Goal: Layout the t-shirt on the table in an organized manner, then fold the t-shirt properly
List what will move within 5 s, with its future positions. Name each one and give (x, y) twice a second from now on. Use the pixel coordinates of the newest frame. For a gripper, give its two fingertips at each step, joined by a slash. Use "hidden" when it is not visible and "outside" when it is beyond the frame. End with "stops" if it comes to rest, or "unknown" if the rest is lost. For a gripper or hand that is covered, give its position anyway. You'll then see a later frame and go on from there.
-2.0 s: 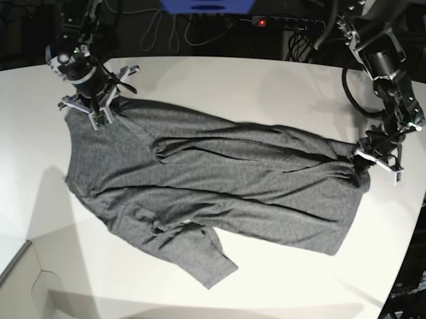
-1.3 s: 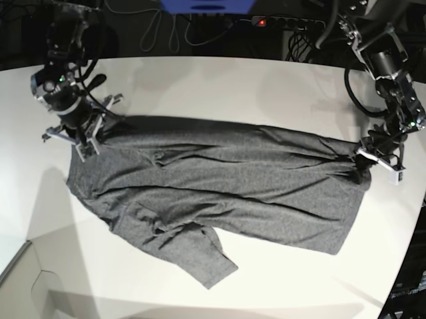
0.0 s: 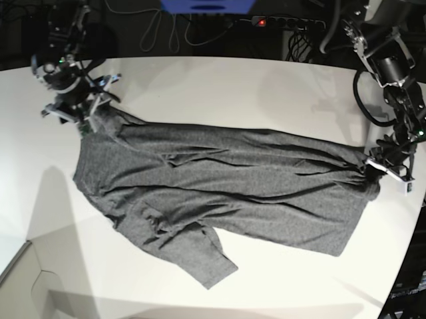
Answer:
grey t-shirt: (212, 184) (212, 183) (212, 177) (219, 171) (228, 166) (235, 161) (236, 159) (237, 159) (236, 158) stops
robot's left gripper: (370, 178)/(368, 178) (373, 178)/(371, 178) (382, 180)/(381, 180) (390, 161)/(388, 161) (388, 137)/(387, 138) (399, 129)/(398, 130) (397, 118)/(396, 119) (397, 119)/(396, 120) (397, 116)/(396, 116) stops
robot's right gripper: (106, 115)/(89, 123) (103, 113)/(102, 113) (95, 103)/(94, 103) (95, 107)/(87, 111) (106, 96)/(90, 102) (117, 96)/(98, 102) (126, 98)/(105, 105) (132, 102)/(115, 108) (128, 104)/(115, 109) (121, 88)/(109, 94) (116, 93)/(103, 99)

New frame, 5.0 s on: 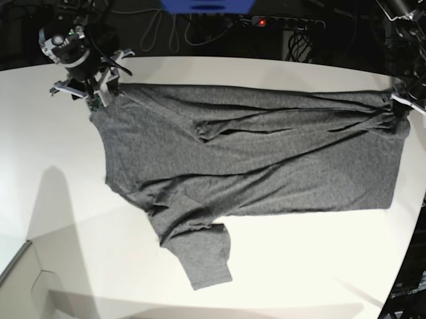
grey t-shirt: (235, 156) (235, 156) (235, 156) (230, 153) (225, 147) (222, 145) stops
robot's left gripper: (398, 115)/(396, 115) (417, 113)/(401, 118) (403, 140)/(387, 146) (394, 151)/(378, 156) (394, 153)/(378, 158) (392, 150)/(376, 156) (388, 139)/(373, 146) (401, 174)/(384, 179) (407, 173)/(391, 178) (405, 183)/(389, 189) (398, 199)/(383, 207)
robot's right gripper: (116, 93)/(103, 99) (117, 120)/(101, 127) (133, 119)/(120, 124) (121, 103)/(108, 107) (117, 92)/(104, 97) (109, 96)/(95, 102) (109, 117)/(94, 122) (121, 177)/(98, 183) (147, 212)/(127, 217) (142, 207)/(126, 209) (133, 202)/(132, 202)

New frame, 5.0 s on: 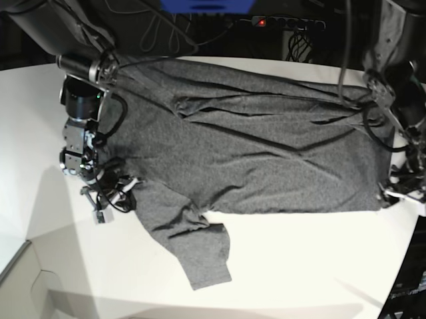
grey t-shirt: (222, 144) (221, 144) (221, 144) (221, 144) (221, 144) (220, 144) (220, 144) (220, 144) (218, 142) (217, 139) (216, 128)
robot's left gripper: (398, 199)/(383, 207) (382, 199)/(367, 208) (382, 194)/(365, 200) (369, 196)/(367, 197) (367, 198)/(367, 199) (368, 196)/(367, 196) (368, 196)/(368, 196) (369, 196)/(368, 196) (369, 198)/(368, 198) (385, 203)/(385, 204) (405, 177)/(404, 177)
robot's right gripper: (133, 202)/(132, 202) (128, 196)/(127, 196) (128, 195)/(127, 196) (127, 195)/(126, 196) (119, 205)/(118, 205) (118, 190)/(114, 191) (139, 194)/(120, 199) (140, 195)/(136, 196) (120, 202)/(119, 202) (118, 182)/(116, 182) (114, 153)/(113, 153)

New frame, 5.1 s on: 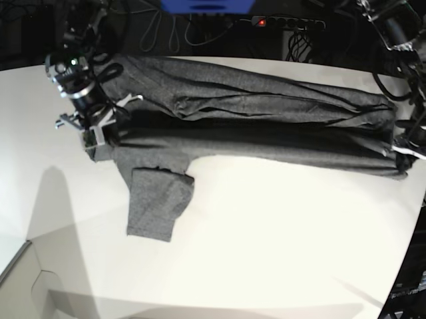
grey t-shirt: (216, 125) (214, 117) (211, 113) (210, 112) stops
robot's left gripper: (401, 171)/(401, 172) (405, 144)/(404, 145) (405, 138)/(404, 139) (404, 140)/(404, 141) (400, 132)/(399, 133) (400, 132)/(399, 133) (400, 132)/(399, 133) (400, 131)/(399, 132) (398, 130)/(397, 130) (396, 125)/(396, 126) (396, 125)/(396, 126)
robot's right gripper: (116, 144)/(115, 144) (120, 117)/(118, 117) (135, 101)/(134, 101) (139, 89)/(137, 89) (131, 100)/(130, 101) (150, 78)/(149, 79) (148, 76)/(139, 80) (127, 105)/(107, 113) (122, 186)/(104, 191) (127, 192)/(111, 194) (126, 188)/(121, 189)

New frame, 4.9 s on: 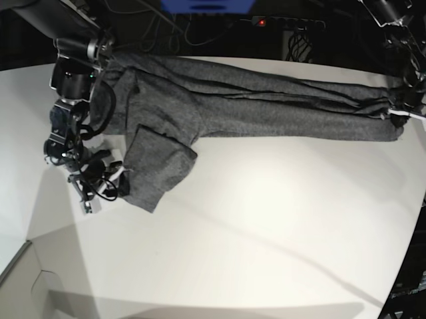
grey t-shirt: (208, 111) (210, 111) (212, 109) (214, 108) (216, 106) stops
robot's left gripper: (396, 125)/(396, 126) (404, 132)/(403, 133) (415, 145)/(415, 146) (419, 121)/(417, 123) outside (369, 140)/(354, 147) (322, 121)/(305, 123) (309, 136)/(289, 130) (305, 134)/(283, 124) (300, 139)/(279, 126) (294, 145)/(273, 132)
robot's right gripper: (128, 188)/(116, 190) (130, 194)/(129, 194) (181, 193)/(179, 194) (181, 188)/(179, 189) (183, 180)/(182, 181) (251, 148)/(250, 150) (279, 147)/(278, 148) (283, 146)/(282, 148) (283, 151)/(282, 153) (284, 150)/(282, 152) (284, 146)/(283, 148)

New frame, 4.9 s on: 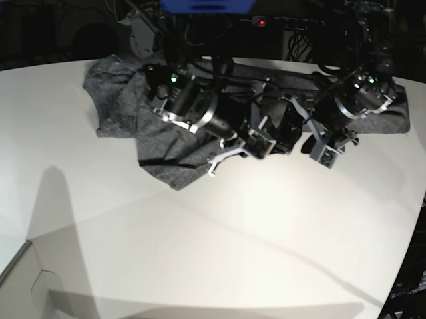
grey t-shirt: (218, 108) (218, 108) (219, 107) (225, 107) (237, 108) (244, 105) (242, 103) (240, 102) stops
robot's left gripper: (299, 147)/(277, 135) (280, 141)/(277, 139) (281, 140)/(280, 139) (305, 142)/(304, 141) (354, 158)/(353, 157) (403, 144)/(402, 144) (421, 135)/(421, 135) outside (424, 116)/(423, 116) (409, 124)/(409, 125) (410, 124)/(408, 125)
robot's right gripper: (284, 147)/(282, 149) (287, 145)/(285, 146) (285, 145)/(284, 147) (273, 140)/(258, 160) (222, 154)/(203, 170) (187, 145)/(168, 157) (184, 134)/(165, 145) (174, 132)/(156, 143) (165, 127)/(146, 137) (165, 128)/(146, 138) (160, 127)/(141, 137)

